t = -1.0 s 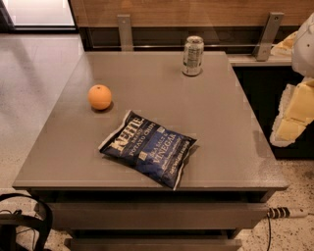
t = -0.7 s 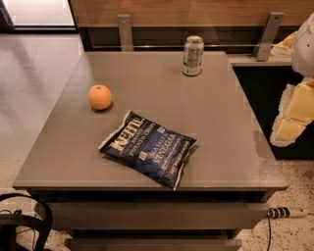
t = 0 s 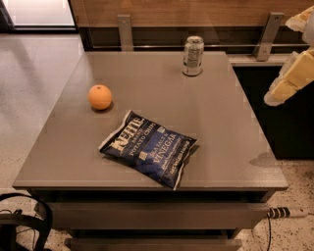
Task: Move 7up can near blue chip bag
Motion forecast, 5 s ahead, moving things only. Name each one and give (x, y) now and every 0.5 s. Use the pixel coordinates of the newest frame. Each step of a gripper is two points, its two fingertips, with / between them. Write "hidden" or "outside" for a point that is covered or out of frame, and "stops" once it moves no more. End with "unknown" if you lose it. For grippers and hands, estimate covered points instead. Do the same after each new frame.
yellow-fingered robot gripper: (270, 101)/(287, 24) (252, 72)/(283, 11) (234, 60)/(270, 14) (225, 58)/(260, 16) (212, 56)/(245, 23) (204, 57)/(235, 30) (197, 58)/(224, 35) (191, 58)/(213, 39) (184, 57)/(202, 44) (186, 54)/(197, 46) (185, 54)/(196, 46)

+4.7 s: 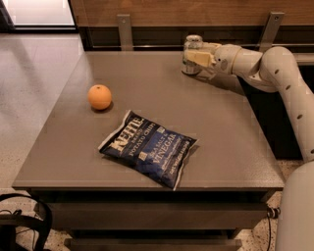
silver 7up can: (192, 55) (192, 55) (199, 48) (213, 38) (229, 41) (239, 54) (239, 79) (233, 107) (230, 124) (229, 132) (227, 132)
yellow-fingered robot gripper: (185, 54)/(196, 46) (185, 54)/(196, 46) (192, 47)/(203, 38) (206, 38)/(217, 28) (220, 40)/(234, 29) (229, 53)/(245, 41) (232, 79)/(248, 66) (226, 108)/(243, 95) (223, 127)/(240, 113) (221, 136)/(238, 122) (220, 136)/(237, 122)

